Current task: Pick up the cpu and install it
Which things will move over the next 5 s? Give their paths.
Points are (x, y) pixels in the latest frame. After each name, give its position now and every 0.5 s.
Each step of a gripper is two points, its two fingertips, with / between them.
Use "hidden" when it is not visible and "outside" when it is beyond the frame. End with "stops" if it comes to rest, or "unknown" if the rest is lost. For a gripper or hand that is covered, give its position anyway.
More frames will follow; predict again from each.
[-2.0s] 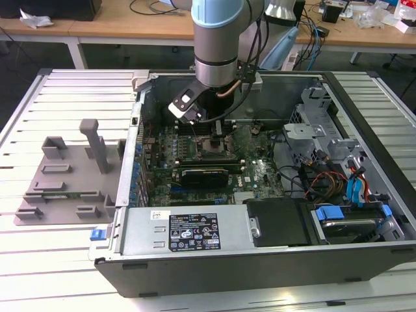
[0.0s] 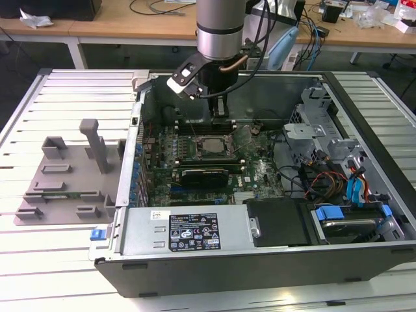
gripper: (216, 130)/(216, 130) (216, 130)/(216, 130) (216, 130)/(216, 130) (216, 127)/(216, 127) (217, 125)/(217, 125) (226, 125)/(226, 125) (232, 125)/(232, 125) (240, 125)/(240, 124) (246, 125)/(246, 124) (254, 125)/(254, 125) (259, 135)/(259, 135)

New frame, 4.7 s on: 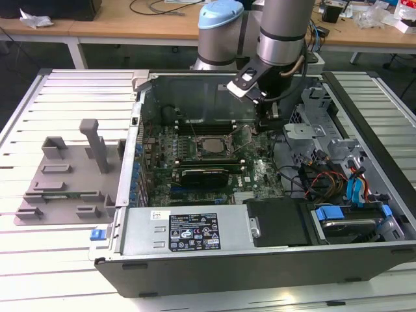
metal CPU socket retention bracket: (241, 138) (241, 138) (241, 138) (239, 138) (238, 137) (236, 137) (228, 137) (221, 140) (215, 143) stops
gripper: (259, 130)/(259, 130) (258, 136)/(258, 136) (257, 136)/(257, 136) (255, 136)/(255, 136) (252, 136)/(252, 136) (247, 136)/(247, 136) (235, 135)/(235, 135) (234, 135)/(234, 135) (230, 136)/(230, 135) (225, 137)/(225, 137) (222, 138)/(222, 138)

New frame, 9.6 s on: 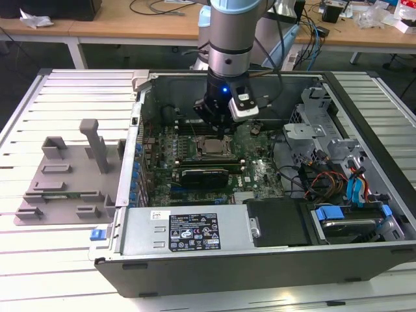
gripper: (221, 138)/(221, 138) (221, 138)/(221, 138) (221, 138)/(221, 138) (219, 139)/(218, 139) (214, 142)/(213, 142) (210, 144)/(210, 144) (207, 145)/(207, 145) (203, 146)/(202, 146) stops

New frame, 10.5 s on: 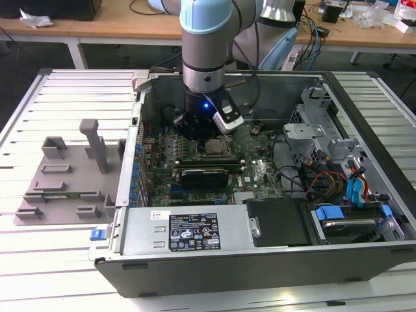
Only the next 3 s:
gripper: (202, 150)/(202, 150) (203, 149)/(202, 149) (203, 146)/(203, 146) (203, 140)/(203, 140) (209, 140)/(209, 140) (217, 140)/(216, 140) (217, 137)/(217, 137)

